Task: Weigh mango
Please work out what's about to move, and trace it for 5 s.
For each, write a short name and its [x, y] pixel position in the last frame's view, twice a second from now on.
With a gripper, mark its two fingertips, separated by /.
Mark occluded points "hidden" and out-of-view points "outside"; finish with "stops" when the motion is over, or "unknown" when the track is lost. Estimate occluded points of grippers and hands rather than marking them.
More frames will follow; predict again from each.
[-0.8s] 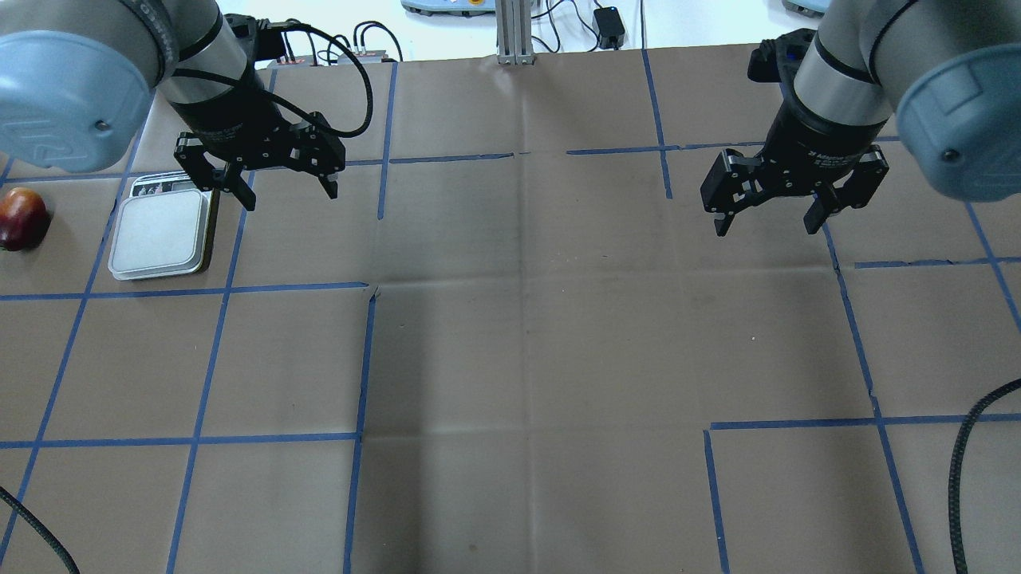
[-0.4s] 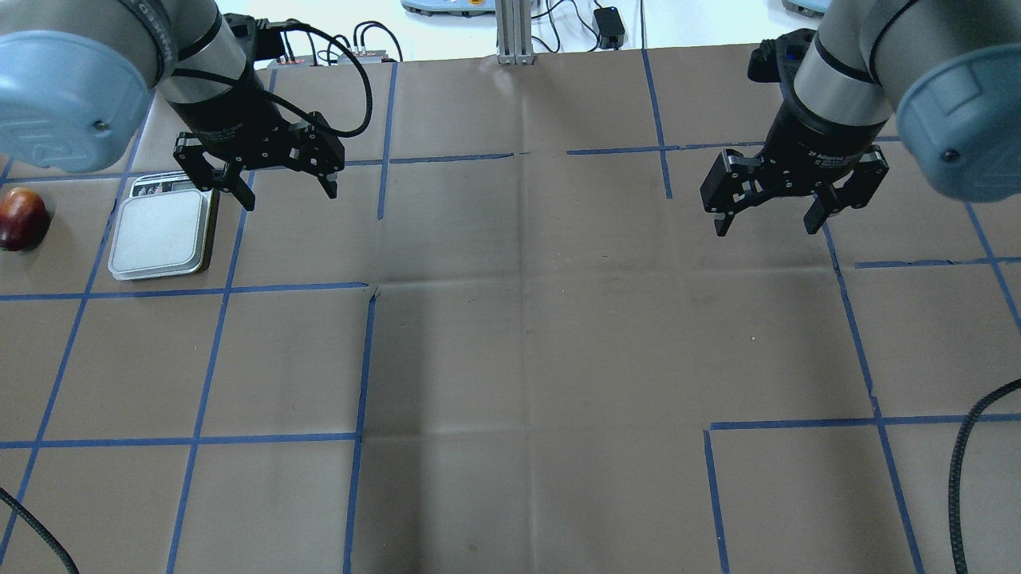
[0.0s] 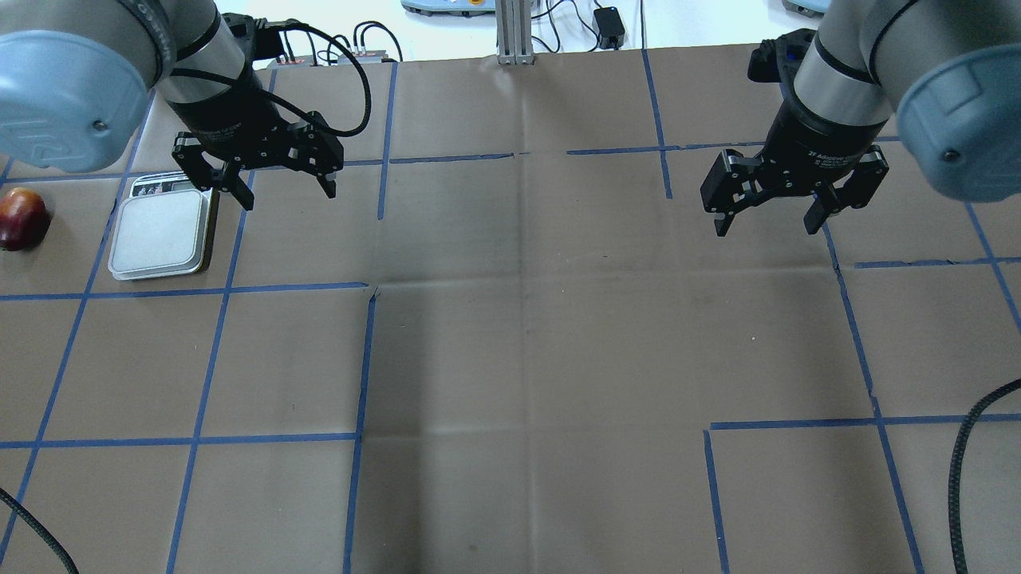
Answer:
red mango: [21, 218] [21, 218] [21, 218] [21, 218] [21, 218] [21, 218] [16, 216] [7, 210] [14, 202] [64, 186] [124, 199]
robot's left gripper: [255, 205]/[329, 194] [191, 194]/[264, 177] [53, 170]/[124, 158] outside outside outside/[15, 212] outside/[42, 221] [5, 222]/[41, 223] outside/[14, 204] [54, 188]/[91, 183] [135, 209]/[171, 202]

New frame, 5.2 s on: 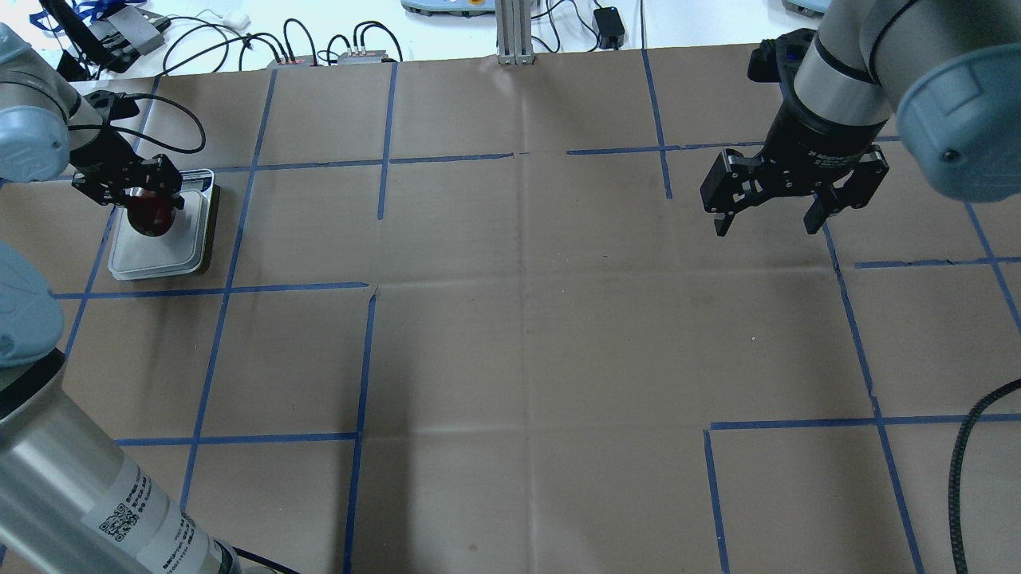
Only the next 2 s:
robot's left gripper: [143, 214]/[180, 207] [118, 198]/[171, 189] [93, 163]/[158, 149] [208, 170]/[280, 155] [246, 223]/[321, 208]

